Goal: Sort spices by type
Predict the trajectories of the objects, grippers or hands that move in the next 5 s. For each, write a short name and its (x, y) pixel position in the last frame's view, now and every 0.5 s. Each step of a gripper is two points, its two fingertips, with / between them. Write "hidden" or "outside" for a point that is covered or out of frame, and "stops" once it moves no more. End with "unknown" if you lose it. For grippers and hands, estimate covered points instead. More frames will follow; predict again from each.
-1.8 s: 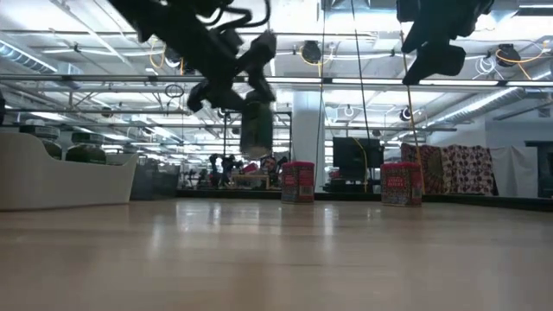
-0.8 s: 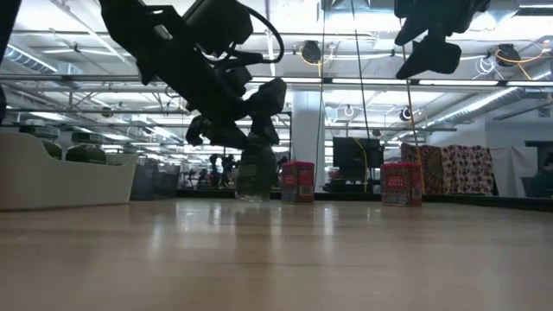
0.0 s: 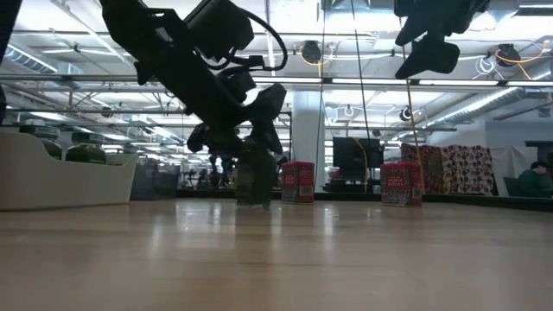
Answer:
green-lidded glass spice jar: (254, 172) (253, 171) (253, 171) (253, 171) (253, 171) (253, 171) (253, 171) (253, 171) (252, 162) (210, 130) (162, 103)
robot's left gripper: (258, 158)/(282, 150) (262, 146)/(290, 132) (258, 115)/(275, 105) (263, 94)/(263, 85) (267, 116)/(254, 112) (267, 139)/(251, 138) (264, 147)/(247, 146) (262, 150)/(249, 150) (258, 139)/(254, 136) (219, 112)/(233, 104) (150, 82)/(171, 80)

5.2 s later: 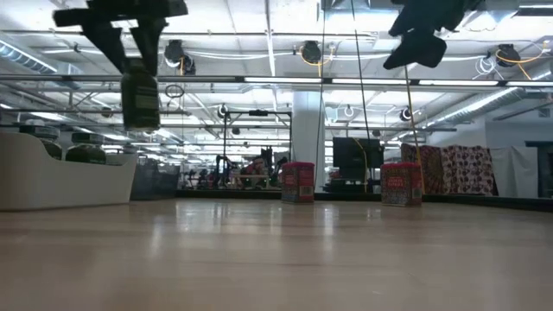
green-lidded glass spice jar: (140, 96) (111, 109) (103, 128) (104, 137) (105, 146) (109, 151) (111, 156) (108, 162) (105, 167) stops
green-lidded glass spice jar: (86, 167) (86, 167) (86, 167) (82, 167) (79, 167) stops
robot's left gripper: (129, 76)/(152, 75) (96, 87)/(123, 88) (89, 99)/(116, 102) (93, 113)/(119, 117) (94, 116)/(120, 122) (104, 122)/(130, 126) (99, 129)/(125, 134) (93, 143)/(120, 148) (89, 143)/(122, 149) (84, 123)/(116, 130) (194, 77)/(216, 63)
robot's right gripper: (389, 37)/(386, 66) (384, 42)/(381, 70) (379, 68)/(377, 92) (354, 37)/(351, 65) (344, 31)/(343, 32) (345, 34)/(345, 34) (345, 34)/(345, 34) (347, 37)/(347, 37) (347, 38)/(347, 38) (347, 38)/(347, 38) (354, 40)/(354, 40)

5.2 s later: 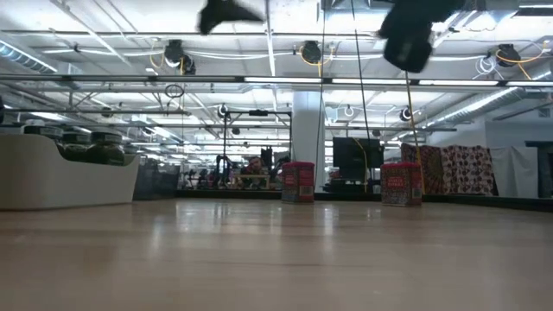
robot's left gripper: (264, 22)/outside (290, 36)/(300, 7) (296, 44)/(306, 17) (297, 43)/(307, 16) (297, 43)/(307, 17) (298, 42)/(307, 16) (298, 42)/(307, 15) (298, 42)/(307, 15) (297, 43)/(306, 16) (297, 42)/(307, 15) (299, 37)/(307, 7)
robot's right gripper: (381, 32)/(381, 32) outside outside outside outside outside outside outside outside outside outside

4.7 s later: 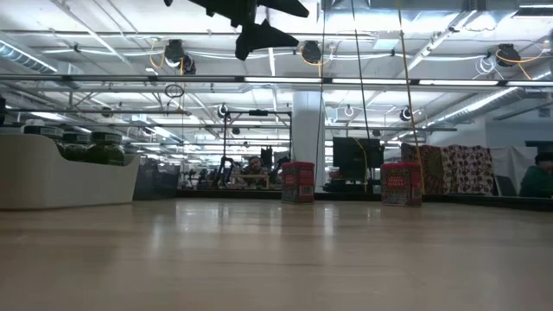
green-lidded glass spice jar: hidden (480, 119) (416, 140) (389, 150) (410, 156) (423, 160) (425, 168) stops
robot's left gripper: (298, 42)/(307, 14) (299, 34)/(307, 2) (297, 31)/outside (296, 31)/outside (296, 31)/outside (296, 32)/outside (296, 32)/outside (296, 33)/outside (372, 57)/(389, 20) (435, 88)/(461, 59) (427, 115)/(455, 97)
robot's right gripper: outside (504, 90)/(480, 106) (417, 115)/(411, 132) (398, 121)/(398, 136) (418, 127)/(419, 141) (430, 132)/(432, 144) (424, 128)/(428, 146) (433, 75)/(434, 104) (439, 31)/(438, 60) (466, 31)/(464, 56) (470, 25)/(467, 51)

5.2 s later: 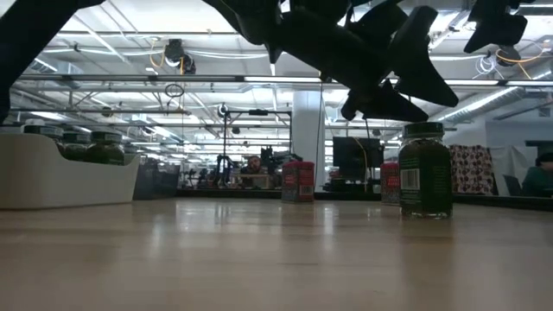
green-lidded glass spice jar: (425, 170) (425, 170) (425, 170) (423, 170) (420, 171) (373, 93) (315, 28) (262, 90) (209, 152) (206, 163) (205, 164)
robot's left gripper: (427, 115)/(454, 99) (417, 129)/(444, 117) (415, 144)/(442, 135) (412, 145)/(440, 138) (413, 145)/(435, 139) (411, 93)/(429, 77) (306, 8)/outside (250, 82)/(248, 59) (228, 130)/(217, 117) (226, 156)/(211, 144) (238, 145)/(226, 128)
robot's right gripper: (469, 25)/(467, 51) (469, 24)/(467, 51) (469, 24)/(467, 51) (467, 26)/(465, 52) (467, 26)/(465, 52) (467, 27)/(466, 52) (456, 24)/(455, 50) (425, 26)/(426, 52) (408, 47)/(412, 71) (405, 51)/(409, 74) (406, 52)/(409, 74)

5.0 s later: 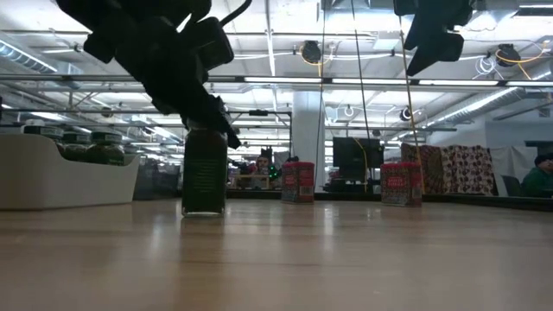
green-lidded glass spice jar: (205, 164) (205, 164) (205, 164) (205, 164) (205, 164) (205, 164) (205, 164) (207, 164) (202, 163) (199, 162) (183, 105)
robot's left gripper: (238, 145)/(226, 128) (267, 98)/(261, 71) (207, 81)/(241, 54) (189, 96)/(233, 73) (184, 112)/(228, 95) (192, 126)/(236, 111) (193, 139)/(238, 124) (189, 140)/(235, 126) (184, 141)/(230, 127) (189, 139)/(224, 129) (182, 83)/(211, 68)
robot's right gripper: (406, 52)/(409, 74) (406, 52)/(408, 74) (405, 50)/(405, 72) (415, 45)/(407, 67) stops

